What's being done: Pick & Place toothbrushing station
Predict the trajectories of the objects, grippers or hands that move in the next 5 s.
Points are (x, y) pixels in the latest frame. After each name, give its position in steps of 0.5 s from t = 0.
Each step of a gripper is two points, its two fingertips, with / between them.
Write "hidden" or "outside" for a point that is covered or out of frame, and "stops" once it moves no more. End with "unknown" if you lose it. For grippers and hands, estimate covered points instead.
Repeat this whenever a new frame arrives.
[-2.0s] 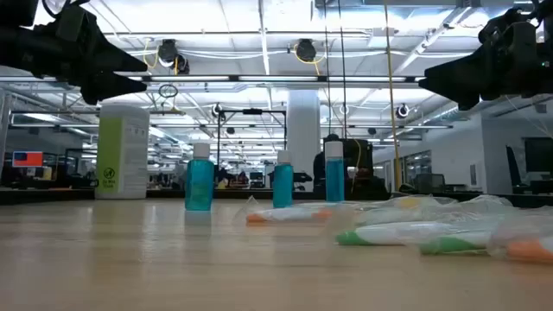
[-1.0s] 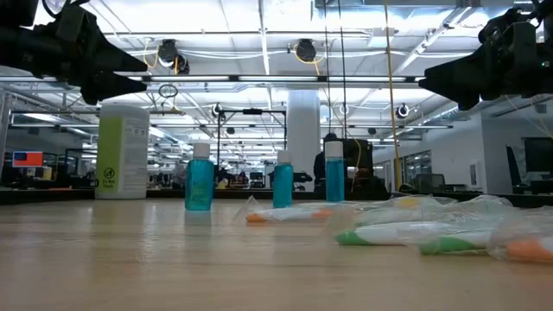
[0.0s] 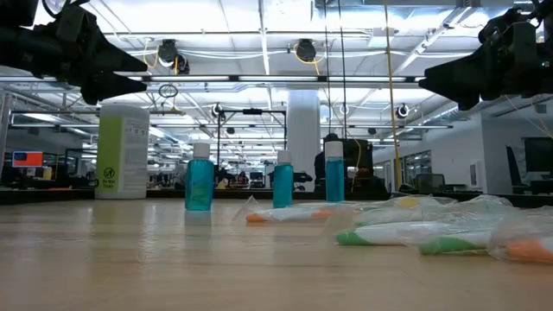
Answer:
robot's right gripper: (424, 90)/(421, 98) (424, 90)/(421, 98) (424, 90)/(421, 98) (424, 90)/(421, 98) (424, 88)/(421, 96) (426, 69)/(421, 85) (423, 98)/(418, 112) (464, 131)/(442, 141) outside/(508, 165) outside outside

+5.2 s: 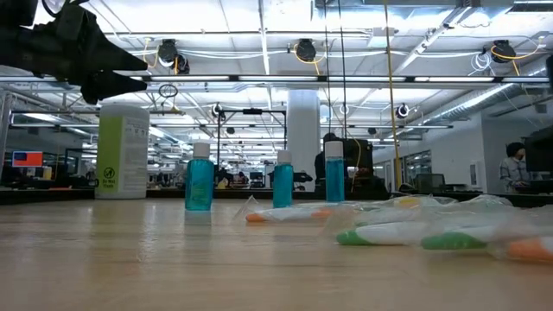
wrapped orange toothbrush: (467, 208) (467, 208) (467, 208) (467, 208) (467, 208) (467, 208) (467, 208) (467, 208) (467, 208) (460, 207) (419, 168)
wrapped green toothbrush: (425, 232) (435, 233) stops
robot's right gripper: outside (490, 191)/(465, 181) (434, 180)/(434, 177) (485, 162)/(462, 180) (470, 167)/(431, 176) outside/(507, 211) (462, 189)/(452, 178) (425, 171)/(425, 168) (439, 201)/(446, 198) (458, 214)/(460, 213) (421, 168)/(422, 168)

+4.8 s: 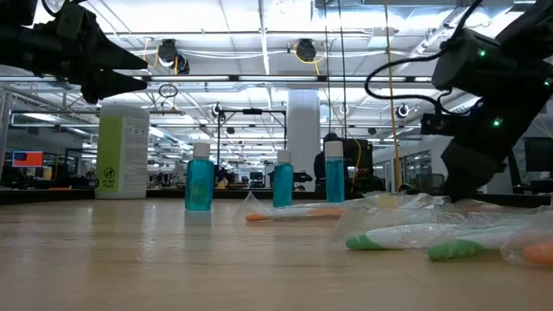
wrapped orange toothbrush: (451, 206) (372, 111) (344, 82) (318, 58) (303, 53) (306, 47) (304, 42) (274, 30) (171, 25) (80, 26) (11, 18)
robot's left gripper: (148, 85)/(149, 66) (148, 85)/(149, 66) (149, 73)/(150, 47) (168, 63)/(165, 31) (252, 14)/outside (281, 14)/outside outside outside outside outside outside
robot's right gripper: (442, 199)/(443, 198) (385, 116)/(386, 116) (337, 50)/(337, 51) (326, 62)/(326, 62) (309, 63)/(309, 63) (309, 51)/(309, 52) (309, 50)/(309, 51) (312, 47)/(312, 57) (338, 24)/(339, 40) (350, 43)/(352, 56) (349, 36)/(351, 50)

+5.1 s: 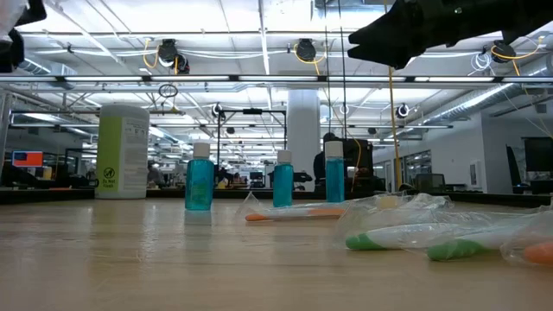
wrapped orange toothbrush: (2, 17) hidden (2, 26) (1, 40) (1, 60) (10, 88) (10, 88) (10, 88) (9, 96) (3, 116) (3, 116)
robot's left gripper: outside outside (14, 5)/(13, 2) (12, 34)/(10, 30) (9, 54)/(4, 43) (43, 42)/(36, 13) (81, 7)/outside (95, 56)/(85, 22) (30, 124)/(33, 110) (50, 105)/(55, 92) (150, 2)/outside

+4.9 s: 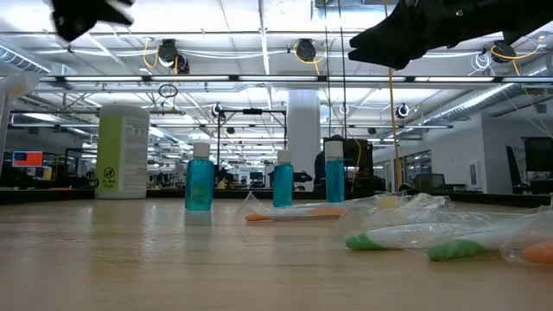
wrapped orange toothbrush: (541, 250) (541, 250) (541, 250) (541, 250) (543, 252) (545, 254) (545, 254) hidden hidden (491, 210) (491, 213)
wrapped green toothbrush: (439, 234) (439, 234) (439, 234) (439, 234) (440, 234) (442, 234) (442, 234) (442, 234) (454, 234) (427, 217) (399, 207)
wrapped green toothbrush: (499, 240) (499, 240) (499, 240) (499, 240) (509, 241) (518, 243) (518, 243) (520, 243) (545, 263) (504, 243) (488, 236)
robot's left gripper: (139, 18)/(140, 1) outside (226, 13)/outside (225, 27)/(222, 11) (225, 32)/(222, 16) stops
robot's right gripper: (350, 40)/(352, 52) (352, 35)/(350, 49) (383, 35)/(369, 53) (523, 51)/(477, 84) outside outside outside outside outside (488, 213)/(485, 208) (421, 147)/(421, 153)

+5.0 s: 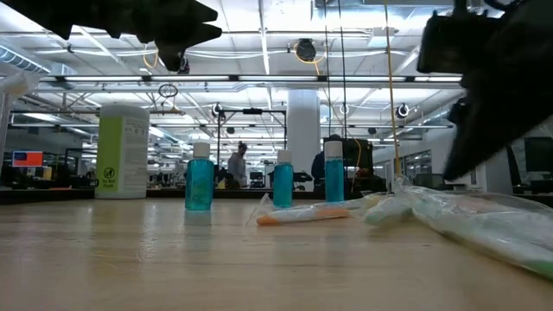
wrapped orange toothbrush: (491, 213) (489, 214) (481, 206) (450, 162) (371, 50) (313, 37) (307, 41) (308, 43) (308, 43) (281, 31) (204, 26)
wrapped green toothbrush: (399, 207) (398, 207) (392, 208) (380, 211) stops
wrapped green toothbrush: (488, 236) (488, 236) (485, 234) (479, 230) stops
robot's left gripper: (224, 31)/(220, 17) (224, 32)/(220, 18) (223, 32)/(220, 17) (223, 32)/(220, 18) (227, 26)/(225, 17) (240, 29)/(241, 7) (277, 9)/outside outside outside outside outside
robot's right gripper: (421, 147)/(421, 153) (451, 173)/(451, 182) (475, 202)/(477, 204) (464, 166)/(465, 166) (381, 49)/(382, 49) (315, 41)/(316, 42) (309, 44)/(310, 45) (310, 52)/(310, 52) (310, 52)/(310, 53) (320, 62)/(322, 68) (361, 57)/(368, 67)

